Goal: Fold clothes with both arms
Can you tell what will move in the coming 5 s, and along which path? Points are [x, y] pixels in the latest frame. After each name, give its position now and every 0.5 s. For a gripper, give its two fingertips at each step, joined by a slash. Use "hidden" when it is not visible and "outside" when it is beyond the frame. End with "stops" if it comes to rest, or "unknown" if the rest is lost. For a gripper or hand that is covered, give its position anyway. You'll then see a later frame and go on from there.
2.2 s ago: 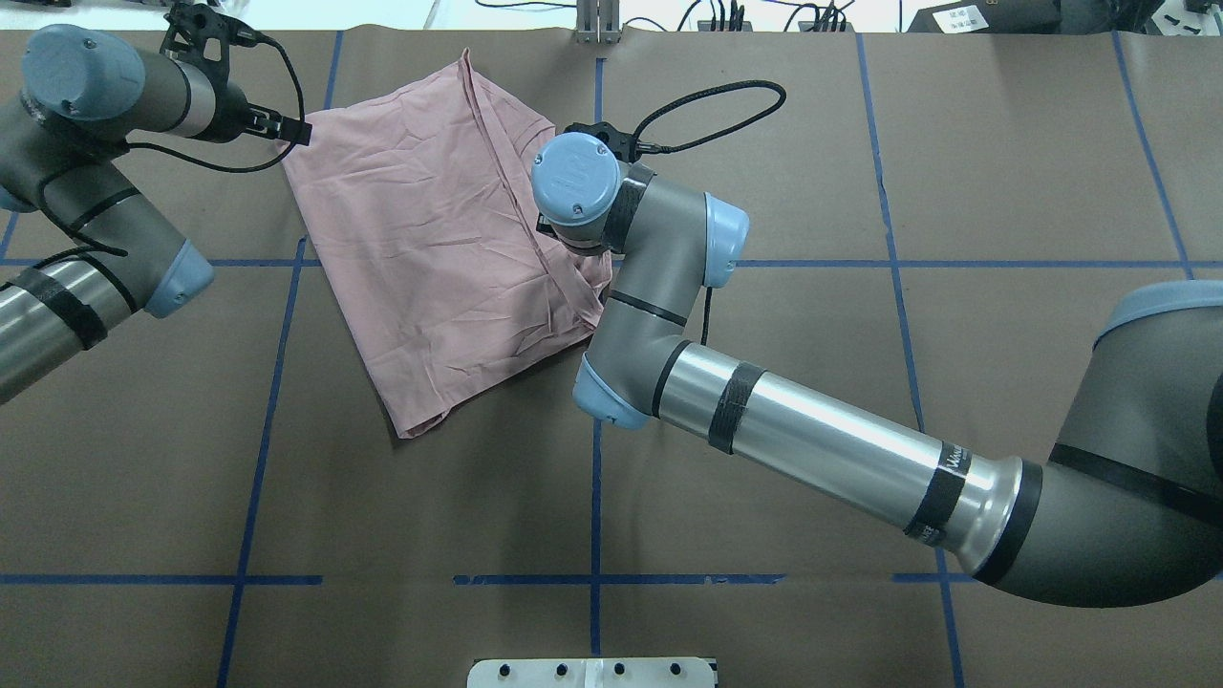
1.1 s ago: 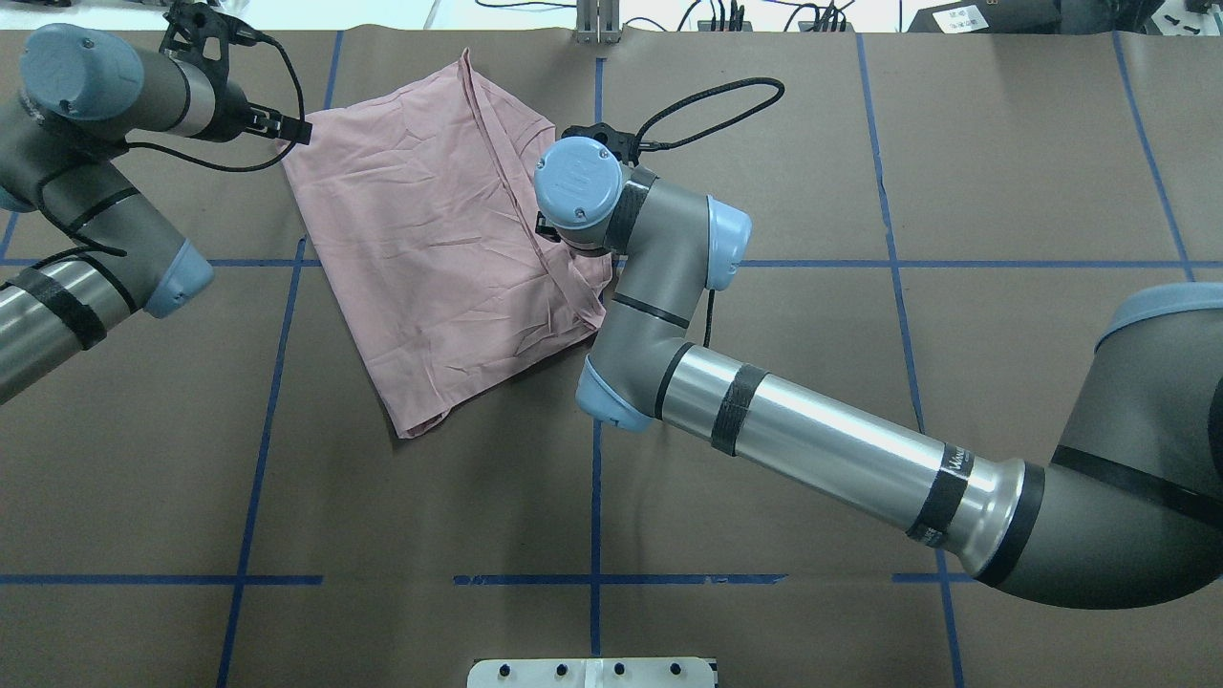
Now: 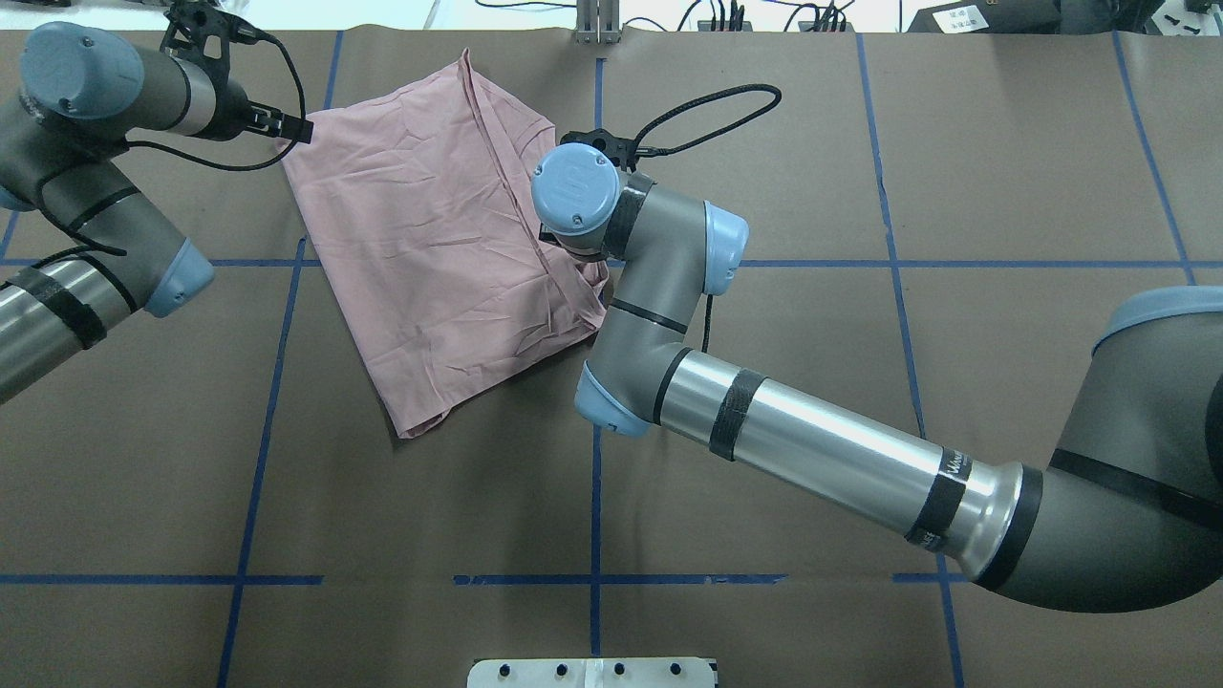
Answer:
pink shirt: [445, 239] [445, 239] [487, 267] [533, 298] [571, 323] stops
robot's right gripper: [593, 248]/[601, 249] [601, 246]/[602, 246] [653, 303]/[654, 304] [693, 388]/[694, 388] [690, 407]/[709, 408] [640, 408]/[710, 403] [613, 434]/[686, 419] [627, 452]/[687, 436] [642, 455]/[694, 439] [656, 449]/[699, 433] [677, 436]/[687, 432]

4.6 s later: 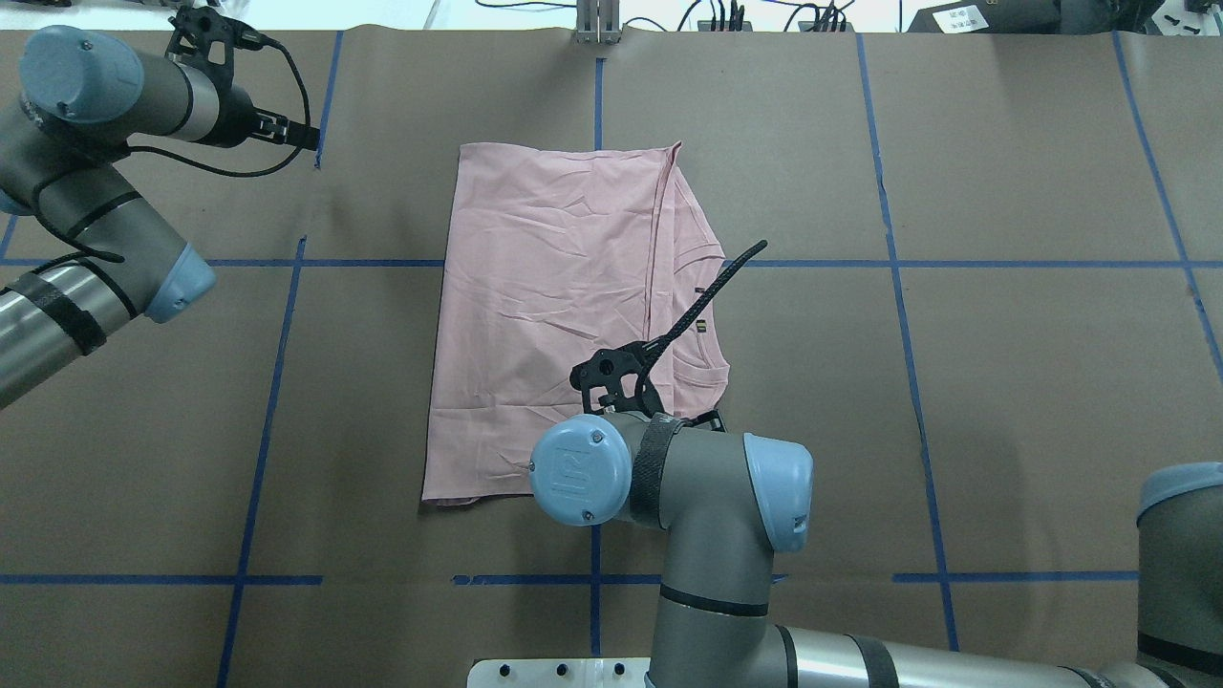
robot's left gripper: [257, 122]/[317, 141] [257, 122]/[317, 141] [257, 122]/[317, 141] [257, 122]/[317, 141] [259, 124]/[319, 142] [261, 126]/[321, 144] [262, 126]/[321, 145] [261, 127]/[321, 145] [269, 124]/[329, 142] [308, 166]/[367, 174] [366, 319]/[430, 312]
robot's right gripper: [659, 445]/[701, 430] [679, 434]/[685, 432] [699, 431]/[700, 430] [717, 440]/[742, 432] [687, 397]/[759, 376] [654, 336]/[722, 317] [658, 337]/[724, 318] [707, 317]/[771, 294] [763, 292]/[829, 267] [727, 290]/[798, 289] [718, 311]/[785, 335]

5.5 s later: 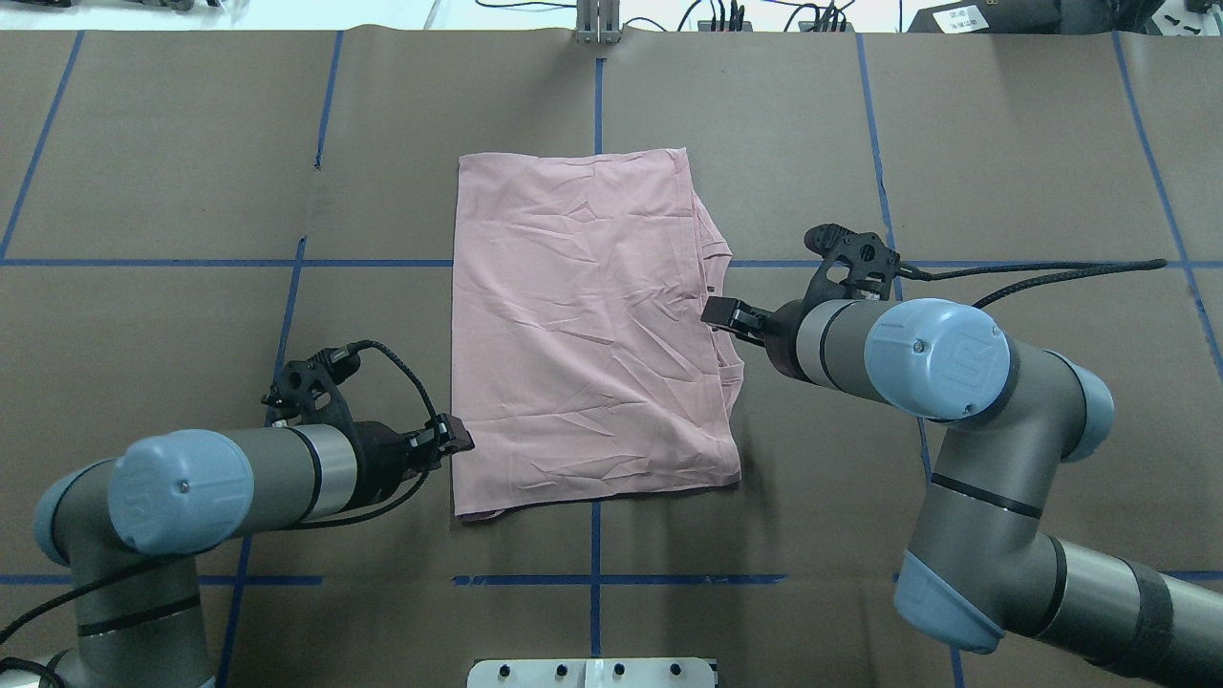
robot's left gripper: [431, 451]/[473, 428] [446, 489]/[478, 470] [450, 513]/[482, 494] [456, 521]/[484, 505] [473, 524]/[484, 518] [479, 517]/[483, 514] [458, 520]/[491, 502] [457, 511]/[488, 491] [459, 506]/[486, 488] [471, 498]/[474, 496] [474, 496]/[475, 495]
robot's right gripper: [714, 317]/[780, 344] [715, 316]/[782, 343] [715, 317]/[781, 343] [715, 317]/[781, 344] [714, 320]/[780, 346] [709, 329]/[775, 354] [707, 332]/[774, 358] [707, 333]/[774, 358] [707, 333]/[774, 358] [707, 335]/[774, 360] [685, 369]/[745, 402]

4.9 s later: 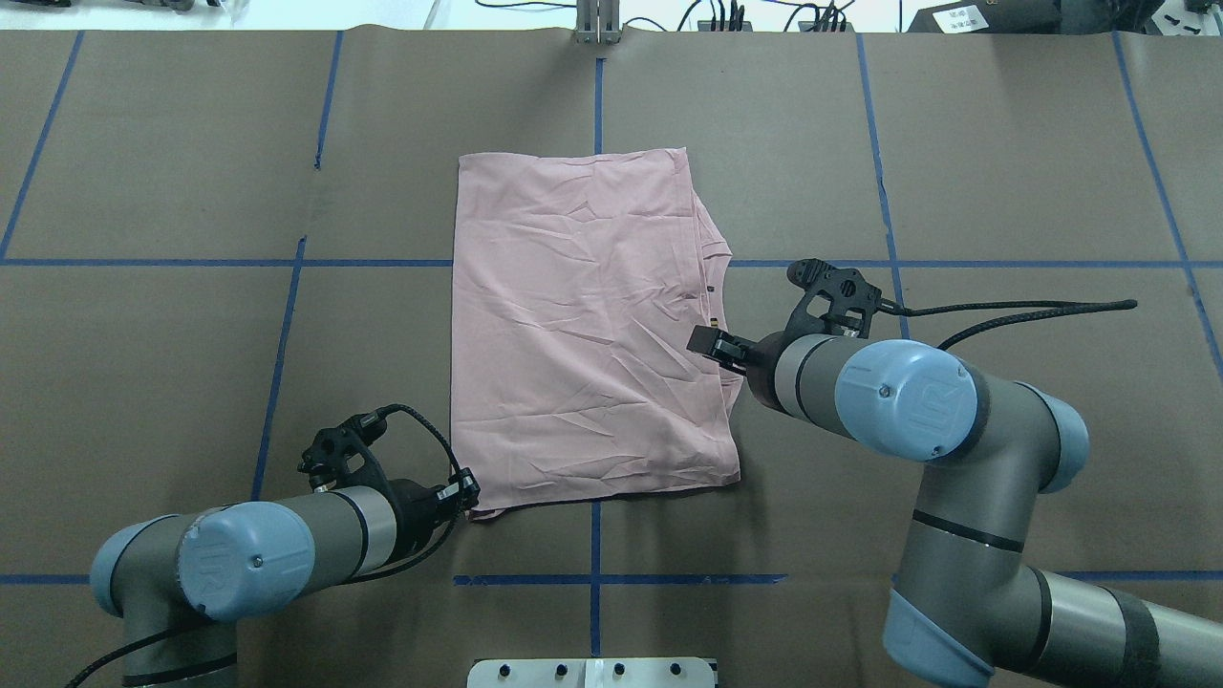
pink shirt: [589, 331] [589, 331] [589, 331] [589, 331] [589, 331] [589, 331] [589, 331] [592, 339] [602, 360] [612, 384] [618, 394]
robot's left gripper: [473, 496]/[475, 496] [476, 495]/[476, 495] [477, 496]/[478, 495] [477, 496]/[478, 495] [478, 495]/[480, 495] [478, 494]/[480, 493] [479, 493]/[480, 492] [486, 495]/[487, 494] [456, 530]/[457, 529] [476, 473]/[478, 472] [487, 356]/[488, 355]
robot's right gripper: [691, 359]/[752, 390] [678, 417]/[729, 453] [673, 440]/[720, 475] [669, 438]/[713, 471] [668, 436]/[710, 468] [671, 439]/[706, 465] [687, 444]/[690, 446] [697, 429]/[700, 432] [749, 461]/[753, 464] [720, 443]/[724, 445] [698, 368]/[701, 370]

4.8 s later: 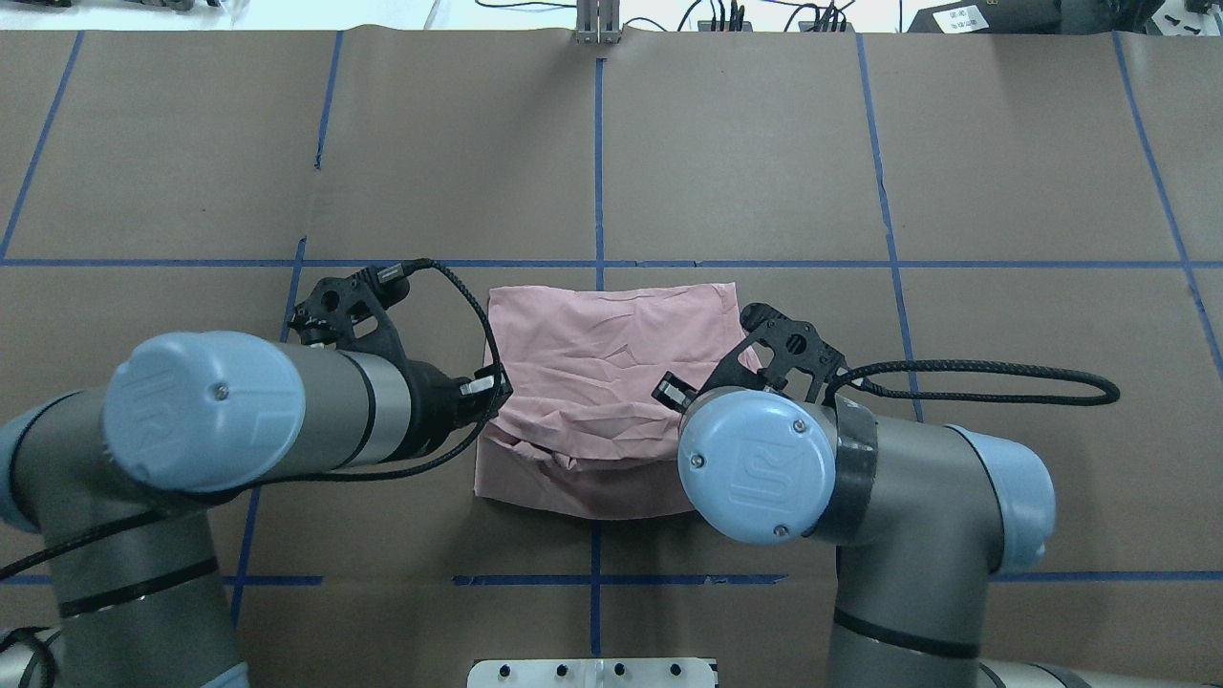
robot's left gripper: [490, 396]/[491, 395] [489, 327]/[490, 327] [491, 322]/[492, 321] [489, 323]/[490, 322] [487, 323]/[489, 323] [486, 323]/[488, 322] [424, 313]/[486, 307] [407, 307]/[481, 301] stops
robot's right gripper: [706, 399]/[709, 401] [686, 339]/[689, 341] [686, 321]/[689, 322] [689, 322]/[692, 323] [692, 323]/[695, 325] [684, 319]/[705, 329] [643, 327]/[710, 344] [612, 375]/[684, 374] [618, 379]/[687, 374] [642, 322]/[709, 316] [698, 235]/[762, 226]

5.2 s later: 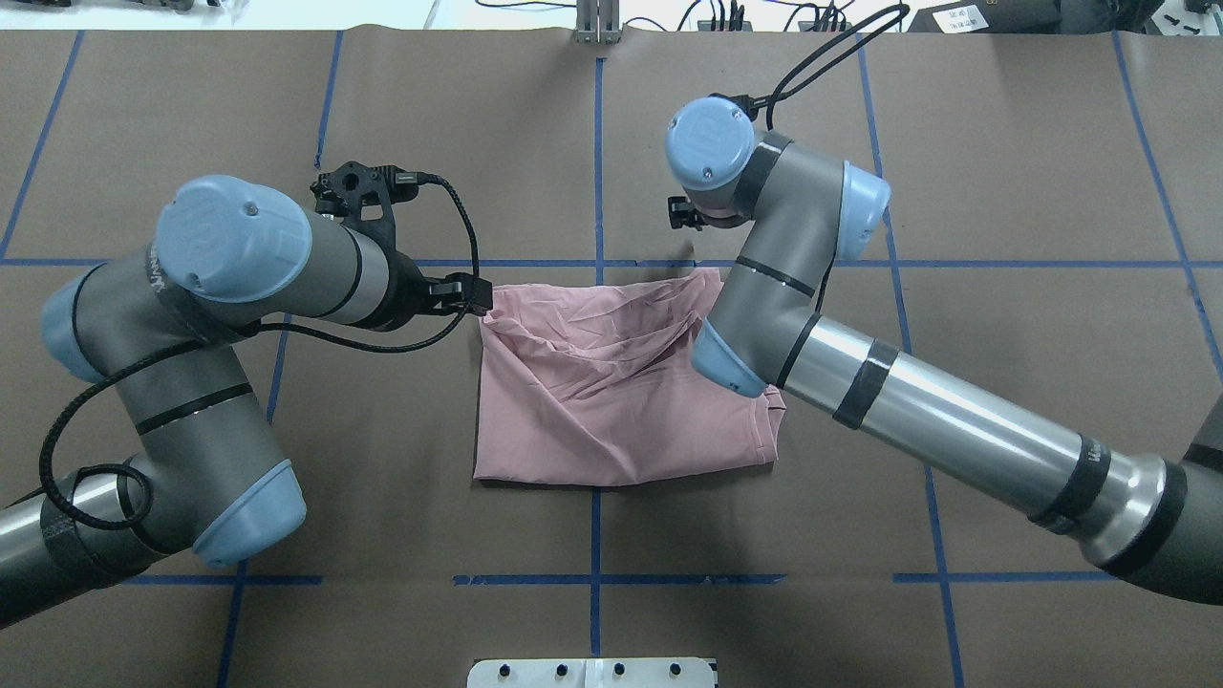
robot's left gripper: [409, 314]/[483, 308] [446, 345]/[517, 339] [473, 382]/[542, 377] [464, 330]/[531, 323] [419, 225]/[485, 226] [351, 190]/[416, 200] stops
robot's right gripper: [700, 207]/[765, 199] [687, 186]/[754, 180] [686, 185]/[754, 179] [684, 184]/[753, 179] [656, 211]/[725, 209] [634, 287]/[686, 293] [668, 322]/[698, 329] [669, 339]/[693, 345] [674, 321]/[691, 325] [684, 314]/[701, 318] [692, 311]/[694, 311]

